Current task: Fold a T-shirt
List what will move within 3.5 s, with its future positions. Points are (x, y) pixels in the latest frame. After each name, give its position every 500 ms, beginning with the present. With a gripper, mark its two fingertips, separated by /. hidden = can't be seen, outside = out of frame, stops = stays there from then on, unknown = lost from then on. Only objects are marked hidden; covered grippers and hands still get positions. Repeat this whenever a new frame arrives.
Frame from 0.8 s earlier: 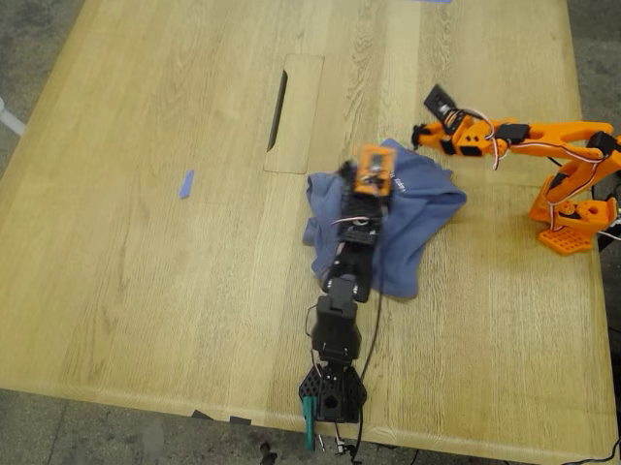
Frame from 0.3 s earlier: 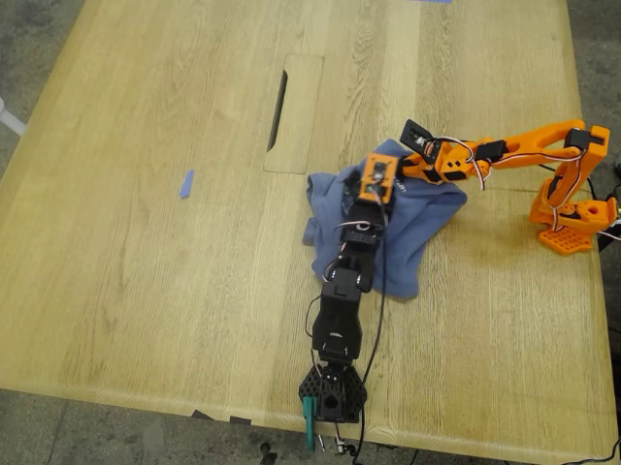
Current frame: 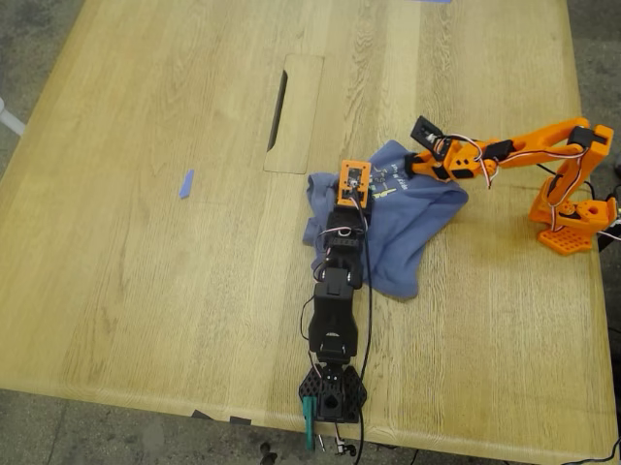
left gripper: (336, 192)/(343, 193) (322, 201)/(330, 201) (288, 180)/(296, 180) (249, 233)/(255, 231) (231, 313)/(234, 308) (248, 383)/(248, 376) (260, 402)/(260, 395) (260, 401)/(260, 394)
right gripper: (409, 178)/(408, 172) (428, 170)/(426, 165) (447, 165)/(445, 160) (497, 137)/(498, 133) (560, 136)/(563, 134) (595, 146)/(599, 146) stops

